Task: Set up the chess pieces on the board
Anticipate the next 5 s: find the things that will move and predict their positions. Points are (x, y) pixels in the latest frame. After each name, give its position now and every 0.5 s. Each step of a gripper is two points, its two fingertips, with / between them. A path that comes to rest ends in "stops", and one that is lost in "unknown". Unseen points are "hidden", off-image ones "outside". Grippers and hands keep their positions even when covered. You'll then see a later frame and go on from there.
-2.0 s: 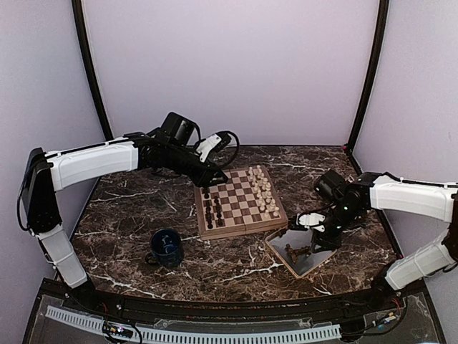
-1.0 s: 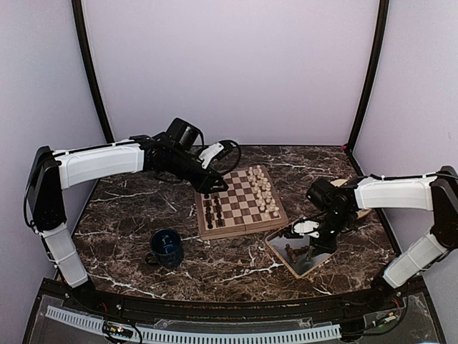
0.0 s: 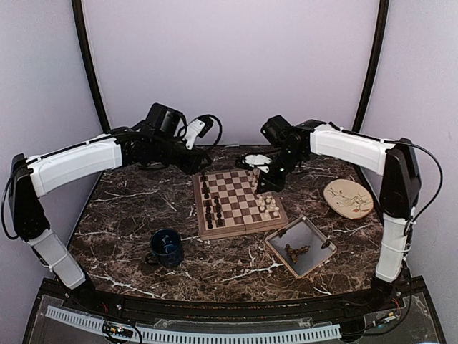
dark chess pawn: (258, 191) (228, 193) (228, 196) (228, 195) (228, 195) (228, 195) (228, 195) (227, 194) (222, 192) (217, 193) (215, 194)
robot's left gripper: (203, 158)/(210, 162) (187, 142)/(194, 145) (187, 142)/(195, 145) (215, 182)/(221, 185) (226, 188)/(232, 192) (225, 191)/(232, 195) (226, 192)/(230, 195) (228, 192)/(230, 193) (221, 190)/(223, 191) (216, 189)/(218, 190) (213, 191)/(215, 192)
robot's right gripper: (258, 192)/(259, 190) (230, 193)/(230, 191) (230, 200)/(233, 192) (278, 189)/(282, 180) (296, 201)/(301, 192) (295, 202)/(300, 192) (295, 203)/(300, 193) (295, 204)/(300, 195) stops

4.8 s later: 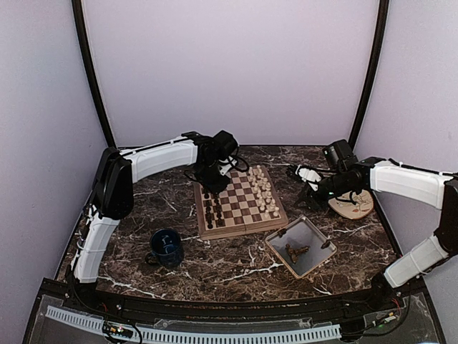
tall dark chess piece: (301, 251) (301, 251) (301, 251) (301, 251) (301, 251) (301, 251) (301, 251) (300, 250) (296, 239) (290, 229) (288, 227)
robot's left gripper: (214, 189)/(216, 191) (212, 192)/(215, 195) (212, 191)/(216, 194) (214, 186)/(219, 190) (232, 162)/(238, 167) (245, 206)/(250, 210) (247, 205)/(252, 210) (247, 210)/(252, 216) (265, 223)/(268, 231) (275, 227)/(279, 235) (281, 222)/(284, 227)
robot's right gripper: (295, 206)/(299, 197) (295, 206)/(299, 197) (295, 207)/(299, 198) (296, 208)/(301, 198) (314, 219)/(317, 209) (315, 252)/(316, 241) (307, 255)/(308, 245) (307, 253)/(307, 249) (305, 242)/(305, 238) (295, 223)/(295, 219) (293, 225)/(293, 221)

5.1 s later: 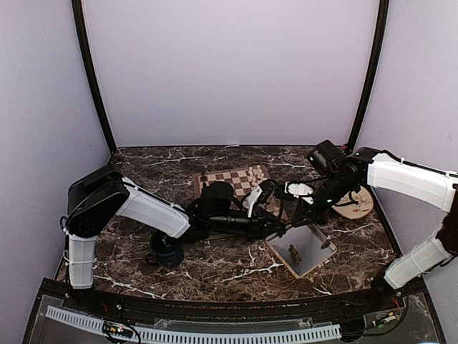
tall dark chess piece: (288, 227) (288, 227) (285, 223) (280, 206) (273, 181) (273, 180) (272, 179) (264, 176) (254, 172) (246, 179) (239, 193)
robot's left gripper: (282, 223)/(284, 226) (282, 222)/(285, 226) (283, 222)/(285, 225) (271, 195)/(274, 199) (266, 180)/(270, 184) (267, 180)/(270, 184) (267, 179)/(271, 183) (265, 177)/(271, 183) (241, 173)/(249, 180) (181, 158)/(191, 160) (175, 167)/(184, 170)
robot's right gripper: (293, 225)/(294, 221) (293, 225)/(294, 221) (294, 225)/(294, 220) (301, 161)/(306, 155) (291, 162)/(290, 168) (279, 171)/(277, 177) (273, 174)/(271, 178) (271, 171)/(270, 172) (260, 162)/(260, 162) (235, 186)/(237, 184) (232, 202)/(233, 199)

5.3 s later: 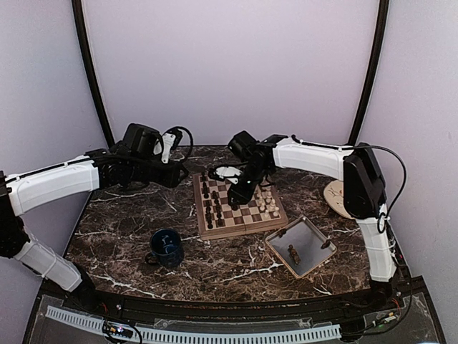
tall dark chess piece: (235, 204) (235, 204) (235, 204) (235, 204) (235, 203) (233, 195) (221, 189) (205, 189) (206, 193) (207, 196) (207, 199)
robot's left gripper: (177, 170)/(187, 173) (209, 179)/(217, 183) (231, 197)/(240, 203) (232, 199)/(240, 205) (232, 202)/(238, 205) (236, 193)/(240, 196) (209, 178)/(213, 181) (201, 185)/(204, 187) (204, 188)/(208, 190) (205, 193)/(208, 195) (205, 195)/(208, 197)
robot's right gripper: (230, 205)/(235, 195) (273, 176)/(279, 168) (309, 183)/(317, 174) (307, 184)/(315, 175) (306, 186)/(313, 177) (306, 186)/(313, 178) (305, 189)/(311, 181) (304, 189)/(311, 182) stops

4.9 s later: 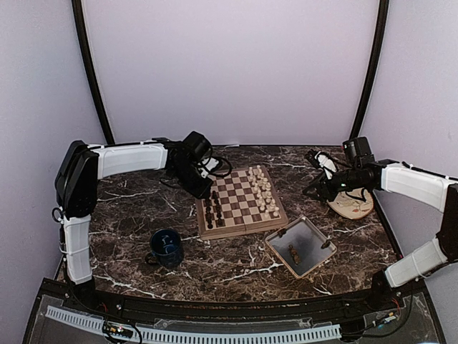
dark brown chess piece: (294, 254) (294, 254) (294, 254) (294, 254) (294, 254) (294, 254) (294, 255) (294, 256) (294, 253) (286, 219) (282, 206)
robot's left gripper: (205, 195)/(208, 197) (205, 196)/(209, 199) (203, 195)/(209, 198) (212, 176)/(219, 180) (267, 233)/(268, 245) (287, 236)/(285, 248) (295, 242)/(292, 254) (293, 251)/(290, 260) (292, 254)/(291, 259) (289, 215)/(290, 219) (278, 204)/(280, 207)
robot's right gripper: (304, 192)/(310, 185) (303, 193)/(310, 186) (303, 194)/(310, 186) (308, 195)/(314, 187) (321, 214)/(326, 204) (324, 220)/(329, 210) (324, 221)/(329, 211) (324, 221)/(329, 212) (323, 218)/(328, 209) (319, 189)/(325, 182) (300, 185)/(303, 184)

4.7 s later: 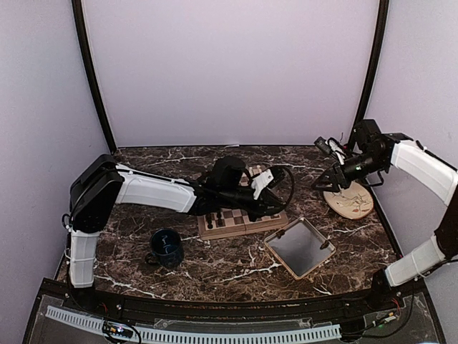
dark brown chess piece: (283, 207) (281, 205) (283, 197) (284, 194) (280, 182) (254, 191) (230, 200) (231, 203) stops
robot's left gripper: (282, 205)/(283, 208) (277, 202)/(280, 205) (279, 197)/(281, 200) (279, 197)/(281, 200) (266, 201)/(268, 204) (224, 180)/(227, 183) (187, 178)/(191, 181) (182, 178)/(186, 181) (197, 186)/(201, 188) (219, 196)/(220, 195) (227, 194)/(228, 192)
robot's right gripper: (313, 187)/(318, 182) (294, 190)/(297, 189) (288, 196)/(290, 196) (287, 193)/(287, 193) (285, 176)/(286, 176) (252, 175)/(253, 174) (232, 200)/(233, 198) (233, 208)/(236, 201) (254, 188)/(256, 180) (248, 200)/(248, 186) (237, 203)/(236, 187)

